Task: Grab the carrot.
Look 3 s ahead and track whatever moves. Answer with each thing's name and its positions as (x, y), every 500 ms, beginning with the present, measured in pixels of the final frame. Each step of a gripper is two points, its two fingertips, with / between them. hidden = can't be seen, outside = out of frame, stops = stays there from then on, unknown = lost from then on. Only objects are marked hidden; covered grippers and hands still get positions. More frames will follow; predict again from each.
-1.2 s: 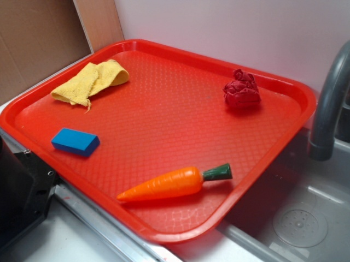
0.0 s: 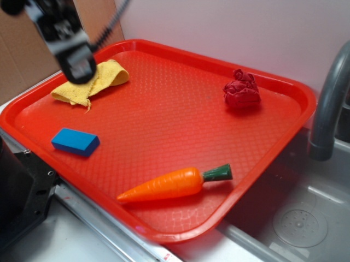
orange toy carrot: (176, 183) (176, 183) (176, 183) (181, 180) (189, 174) (129, 98) (70, 22)
robot's right gripper: (67, 49)/(86, 73) (120, 109)/(140, 141) (149, 149)/(163, 184) (169, 170)/(174, 204) (176, 177)/(179, 201) (139, 124)/(146, 143) (63, 35)/(81, 41)

